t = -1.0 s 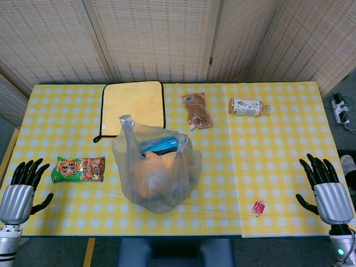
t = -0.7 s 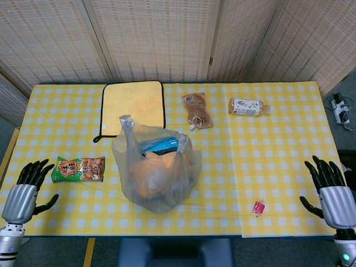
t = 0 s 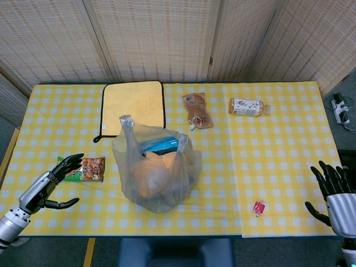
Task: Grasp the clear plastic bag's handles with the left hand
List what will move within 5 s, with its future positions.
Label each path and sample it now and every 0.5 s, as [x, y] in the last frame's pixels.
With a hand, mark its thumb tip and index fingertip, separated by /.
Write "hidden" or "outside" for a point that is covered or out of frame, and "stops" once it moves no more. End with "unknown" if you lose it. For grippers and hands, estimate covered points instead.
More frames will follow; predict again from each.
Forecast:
clear plastic bag with groceries: [156, 167] [156, 167] [156, 167] [158, 167] [159, 167] [161, 169] [161, 169] [162, 171] [162, 172] stops
left robot hand: [78, 199]/[83, 155] [91, 180]/[102, 135] [103, 167]/[112, 125] [114, 172]/[127, 128] [122, 179]/[139, 137] [127, 181]/[149, 139] [132, 175]/[153, 131] [141, 181]/[162, 139] [149, 186]/[171, 144] [159, 190]/[180, 149] [162, 186]/[181, 144]
right robot hand: [306, 202]/[311, 167] [296, 206]/[299, 171] [287, 211]/[285, 176] [288, 211]/[285, 176] [289, 211]/[287, 176] [286, 212]/[283, 177] [288, 211]/[285, 176] [289, 210]/[287, 175] stops

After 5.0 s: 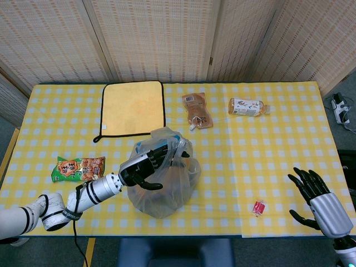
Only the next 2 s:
left robot hand: [162, 186]/[181, 144] [165, 185]/[184, 142] [173, 191]/[194, 150] [174, 194]/[193, 167] [173, 193]/[186, 180]

